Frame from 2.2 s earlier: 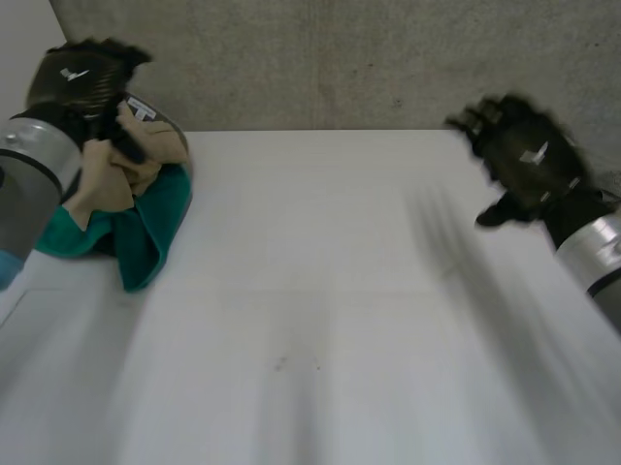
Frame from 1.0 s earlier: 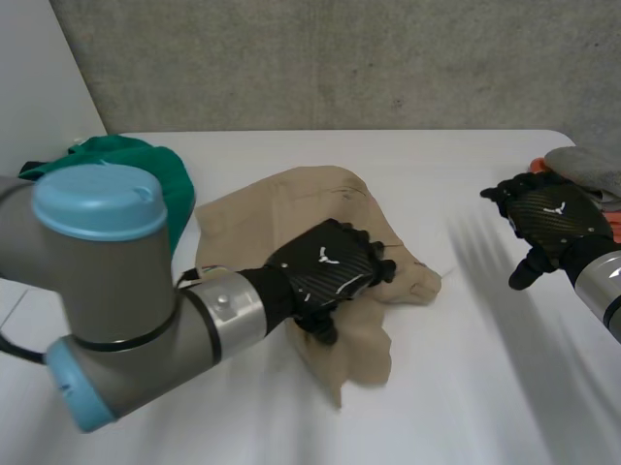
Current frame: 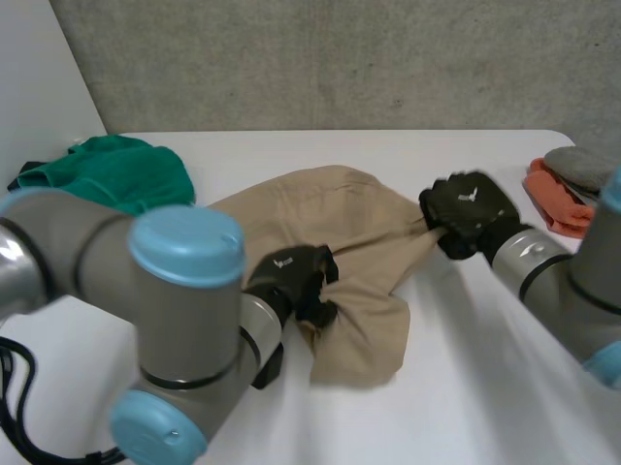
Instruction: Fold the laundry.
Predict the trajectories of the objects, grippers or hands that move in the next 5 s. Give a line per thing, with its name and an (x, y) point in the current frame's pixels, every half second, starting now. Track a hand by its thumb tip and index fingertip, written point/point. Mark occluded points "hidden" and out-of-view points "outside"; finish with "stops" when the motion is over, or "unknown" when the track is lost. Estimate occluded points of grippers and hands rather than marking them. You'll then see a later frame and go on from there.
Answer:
khaki shorts: (315, 262) (355, 286) (360, 270) (365, 253) (366, 244) (365, 240) (362, 235) (359, 232) (360, 230) (360, 268) (366, 230)
left robot hand: (331, 310)/(333, 276) (266, 315)/(297, 262) (275, 295)/(300, 247) (284, 274)/(303, 232) (286, 259)/(304, 218) (284, 247)/(303, 203) (268, 262)/(291, 209) (252, 292)/(277, 236) (259, 277)/(281, 233) (239, 282)/(270, 224) (248, 187)/(275, 133)
right robot hand: (445, 245)/(427, 215) (503, 303)/(452, 262) (480, 297)/(436, 245) (457, 290)/(421, 228) (447, 292)/(415, 230) (445, 300)/(416, 244) (445, 296)/(419, 247) (449, 287)/(424, 241) (452, 285)/(426, 239) (491, 266)/(450, 217) (487, 179)/(457, 133)

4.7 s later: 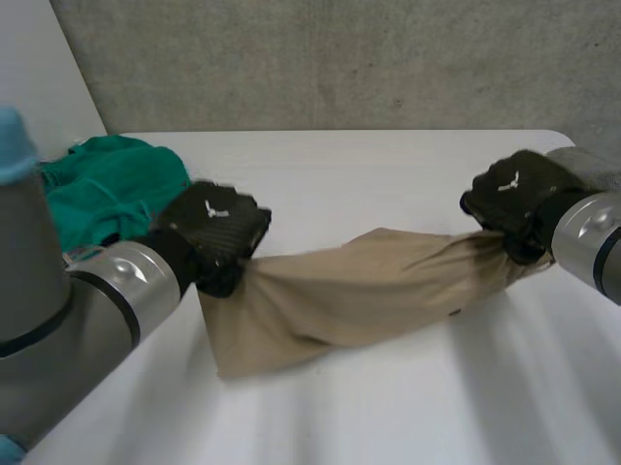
khaki shorts: (359, 294) (370, 195) (369, 170) (348, 295) (340, 338) (340, 338) (338, 339) (344, 313) (350, 287) (356, 261) (355, 261)
left robot hand: (225, 291)/(263, 223) (254, 149)/(276, 97) (243, 191)/(265, 131) (225, 405)/(267, 344) (236, 336)/(287, 251) (259, 279)/(286, 240) (213, 323)/(239, 276) (226, 282)/(248, 236) (239, 241)/(257, 196) (252, 201)/(267, 156) (246, 241)/(260, 166)
right robot hand: (516, 255)/(467, 204) (475, 146)/(452, 101) (469, 164)/(446, 114) (494, 353)/(453, 310) (503, 399)/(455, 356) (500, 399)/(453, 355) (494, 392)/(449, 344) (476, 332)/(439, 278) (458, 272)/(429, 213) (440, 212)/(419, 147) (468, 278)/(447, 238)

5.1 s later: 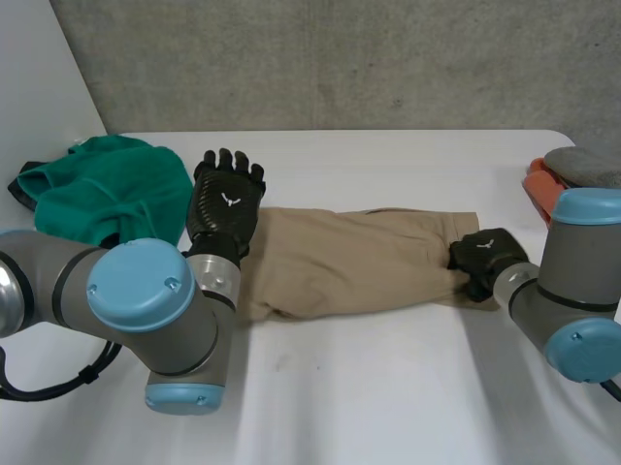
khaki shorts: (354, 262) (346, 266) (336, 284) (329, 286) (324, 279) (318, 272) (429, 136) (537, 99) (580, 170) stops
left robot hand: (244, 251)/(258, 170) (219, 250)/(236, 155) (277, 273)/(296, 183) (297, 283)/(320, 193) (291, 284)/(320, 192) (286, 286)/(319, 190) (296, 253)/(334, 144) (317, 244)/(362, 127) (340, 262)/(396, 141) (314, 242)/(371, 111) (119, 179)/(129, 96)
right robot hand: (474, 294)/(453, 260) (320, 295)/(292, 255) (361, 278)/(332, 208) (373, 275)/(344, 199) (366, 281)/(338, 217) (358, 286)/(331, 234) (479, 152)/(462, 105) outside outside outside (501, 222)/(481, 123)

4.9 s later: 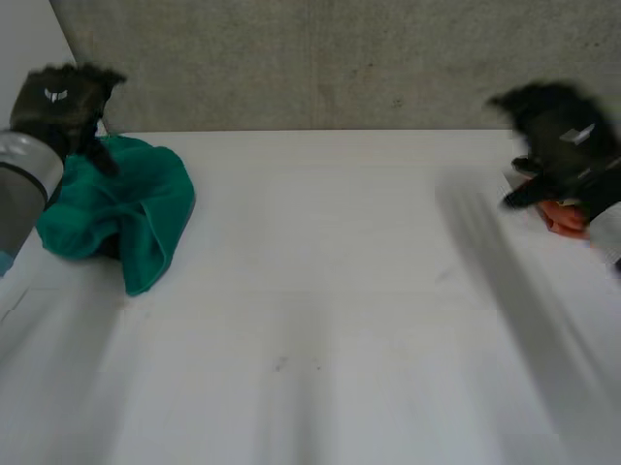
green towel: (114, 204) (118, 201) (325, 273) (328, 276) (332, 278) (335, 281) (335, 281) (342, 282) (349, 285) (353, 275) (359, 207)
left robot hand: (114, 172)/(122, 78) (142, 203)/(155, 168) (371, 296)/(396, 223) (323, 305)/(348, 237) (276, 313)/(300, 252) (228, 322)/(252, 266) (231, 315)/(252, 253) (230, 282)/(246, 231) (223, 240)/(239, 194) (214, 198)/(232, 148) (205, 137)/(219, 97)
right robot hand: (507, 202)/(492, 101) (476, 299)/(439, 213) (504, 285)/(476, 197) (494, 302)/(465, 215) (484, 319)/(453, 234) (475, 336)/(441, 253) (473, 344)/(439, 261) (473, 349)/(437, 266) (458, 345)/(429, 264) (448, 318)/(428, 244) (495, 216)/(479, 159)

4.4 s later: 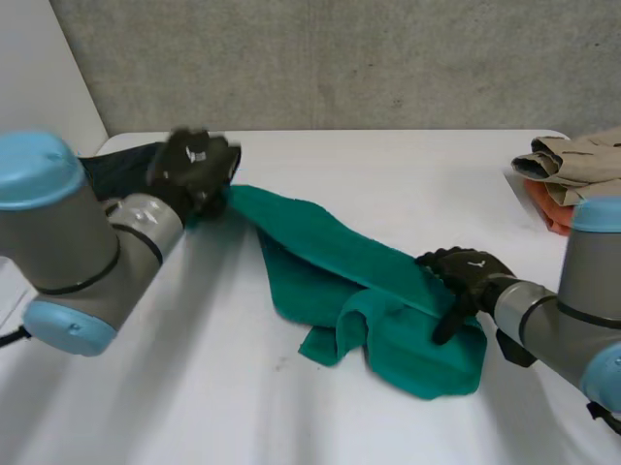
green towel: (351, 289) (358, 221) (364, 153) (371, 85) (376, 188) (387, 229) (387, 274) (370, 227) (352, 141) (357, 210) (372, 273)
left robot hand: (215, 210)/(235, 158) (207, 149)/(221, 107) (199, 88)/(208, 56) (190, 27)/(194, 5) (201, 181)/(216, 138) (185, 252)/(207, 195) (176, 275)/(201, 225) (172, 224)/(193, 174) (166, 161)/(179, 103) (169, 243)/(185, 194) (171, 307)/(195, 258)
right robot hand: (439, 338)/(418, 261) (485, 237)/(469, 176) (532, 135)/(519, 92) (579, 34)/(570, 8) (540, 209)/(534, 172) (569, 270)/(552, 230) (589, 279)/(555, 245) (563, 228)/(530, 188) (538, 169)/(516, 120) (552, 260)/(539, 227) (582, 285)/(550, 250)

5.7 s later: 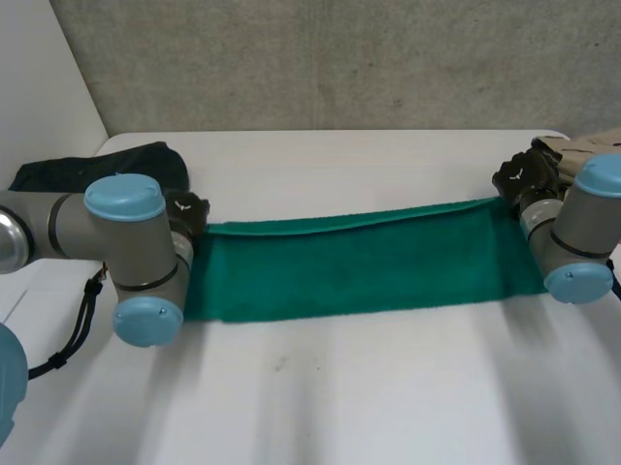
green towel: (367, 262) (367, 268) (369, 272) (372, 276) (372, 286) (366, 290) (351, 289) (349, 298) (349, 302) (343, 298) (332, 277)
left robot hand: (194, 248)/(206, 208) (200, 264)/(216, 179) (200, 270)/(216, 181) (201, 275)/(216, 183) (205, 275)/(220, 179) (270, 249)/(293, 149) (268, 264)/(293, 161) (315, 273)/(335, 179) (296, 345)/(315, 263) (300, 279)/(331, 180) (303, 286)/(332, 188)
right robot hand: (515, 211)/(497, 181) (547, 237)/(516, 163) (469, 259)/(436, 196) (391, 281)/(356, 229) (320, 344)/(269, 303) (421, 313)/(377, 236) (380, 323)/(333, 268) (404, 279)/(383, 187) (413, 311)/(381, 242) (385, 350)/(342, 278) (372, 314)/(340, 264)

